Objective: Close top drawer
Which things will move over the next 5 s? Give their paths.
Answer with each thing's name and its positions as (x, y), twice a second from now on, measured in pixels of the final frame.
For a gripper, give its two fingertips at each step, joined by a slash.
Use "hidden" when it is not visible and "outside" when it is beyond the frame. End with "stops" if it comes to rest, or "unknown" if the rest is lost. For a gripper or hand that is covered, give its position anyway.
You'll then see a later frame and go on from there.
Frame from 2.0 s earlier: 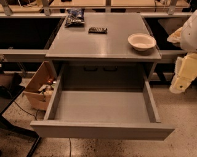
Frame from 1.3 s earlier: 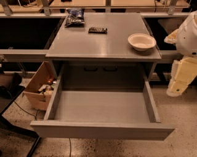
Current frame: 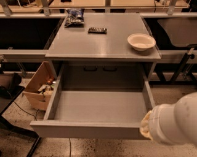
grey top drawer: (102, 105) (102, 105) (102, 105) (102, 105) (102, 104) (102, 102) (103, 98) (103, 94) (103, 90) (103, 88) (103, 87)
robot gripper with yellow fingers: (142, 124)/(141, 130) (137, 142)/(137, 146) (139, 148)/(138, 152) (132, 143)/(131, 148) (128, 138)/(127, 143) (127, 134)/(125, 139) (126, 130)/(125, 134) (123, 121)/(122, 126) (120, 113)/(119, 117) (119, 110)/(119, 114) (119, 108)/(118, 112)

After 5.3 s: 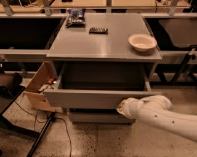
grey top drawer: (103, 86) (103, 84) (103, 82) (103, 80) (103, 79) (103, 78) (103, 78) (103, 77) (103, 75) stops
robot gripper with yellow fingers: (119, 106)/(118, 110) (119, 102)/(118, 106) (120, 98)/(119, 102) (121, 95)/(120, 99) (122, 93)/(121, 97) (123, 90)/(122, 94) (123, 90)/(122, 93) (124, 88)/(122, 96) (125, 82)/(122, 106) (126, 83)/(123, 106) (128, 85)/(127, 100)

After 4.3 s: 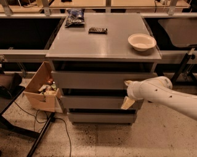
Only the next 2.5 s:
robot gripper with yellow fingers: (125, 82)/(122, 108) (127, 84)/(125, 102) (145, 91)/(144, 101) (162, 98)/(161, 103) (163, 99)/(163, 105) (161, 95)/(162, 111)

